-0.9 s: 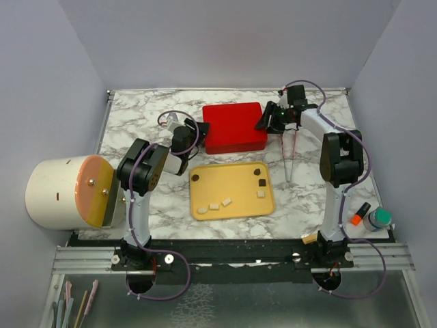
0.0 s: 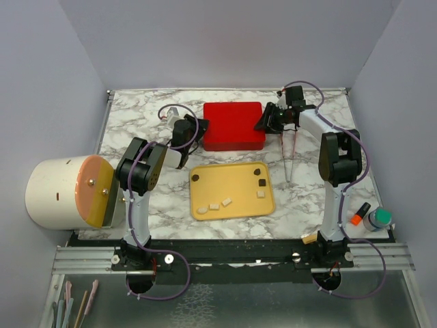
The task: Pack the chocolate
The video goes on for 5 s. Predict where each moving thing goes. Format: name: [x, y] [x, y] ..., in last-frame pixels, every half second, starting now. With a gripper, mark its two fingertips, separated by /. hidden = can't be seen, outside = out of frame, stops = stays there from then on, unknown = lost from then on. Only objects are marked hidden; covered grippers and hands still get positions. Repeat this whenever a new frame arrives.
robot's left gripper: [204, 126]/[208, 121] [203, 127]/[209, 121] [202, 129]/[208, 122] [200, 128]/[206, 120] [195, 121]/[202, 113] [198, 113]/[205, 105] stops
robot's right gripper: [254, 130]/[261, 134] [253, 130]/[261, 133] [250, 130]/[261, 134] [250, 125]/[262, 129] [254, 115]/[265, 119] [253, 108]/[264, 114] [251, 107]/[259, 113] stops

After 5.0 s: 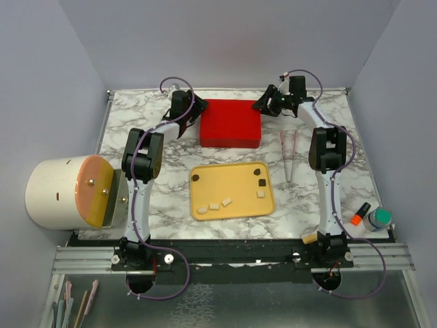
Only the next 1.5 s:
robot's left gripper: [199, 112]/[207, 104] [194, 116]/[205, 108] [179, 104]/[194, 97] [157, 110]/[178, 109]
robot's right gripper: [251, 109]/[258, 114] [250, 109]/[258, 114] [258, 92]/[269, 95] [288, 105]/[307, 104]

